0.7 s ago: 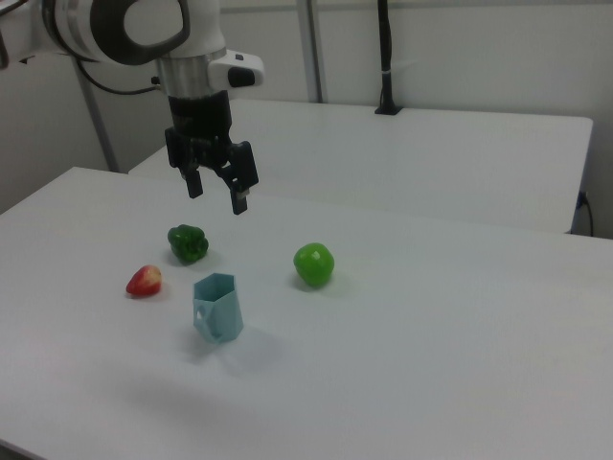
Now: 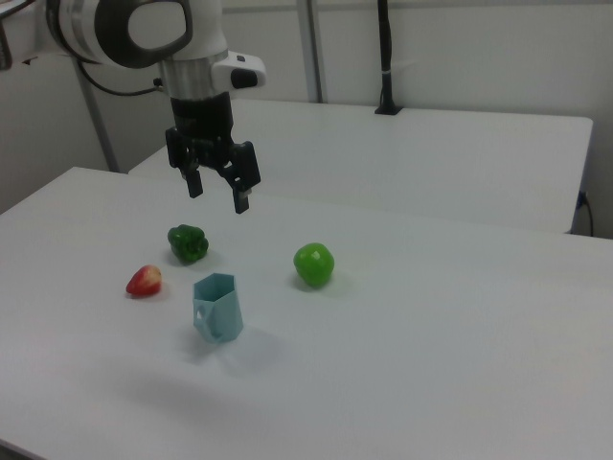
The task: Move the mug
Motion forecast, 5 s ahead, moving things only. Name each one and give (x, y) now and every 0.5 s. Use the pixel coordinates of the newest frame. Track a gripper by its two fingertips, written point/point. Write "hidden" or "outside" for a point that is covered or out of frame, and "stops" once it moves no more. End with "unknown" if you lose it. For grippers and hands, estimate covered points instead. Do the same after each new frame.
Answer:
light blue mug: (217, 308) (217, 308) (217, 308) (217, 308) (217, 308) (217, 308) (217, 308) (217, 308) (218, 307) (218, 306) (181, 282)
gripper: (240, 211)/(199, 197) (236, 209)/(193, 197) (229, 254)/(183, 247) (211, 313)/(169, 308) (211, 330)/(173, 326) (219, 333)/(184, 330) (217, 340)/(187, 337) (220, 335)/(195, 332) (215, 335)/(198, 333) (213, 335)/(201, 333) (202, 310)/(190, 309)

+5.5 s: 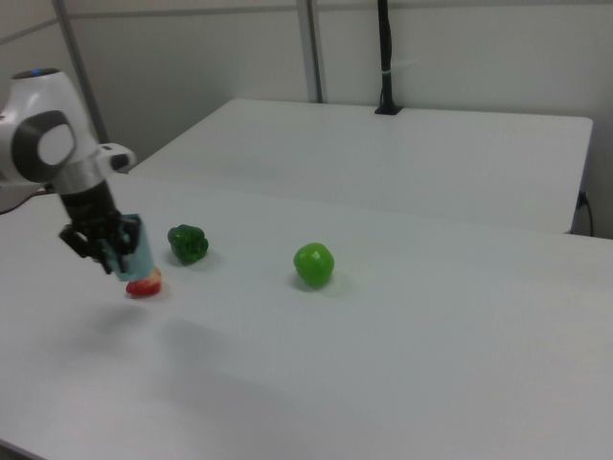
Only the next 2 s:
light blue mug: (126, 248) (105, 269) (84, 289) stops
gripper: (128, 271)/(115, 272) (80, 298)/(67, 299) (80, 309)/(67, 309) (92, 300)/(53, 301) (115, 244)/(76, 242)

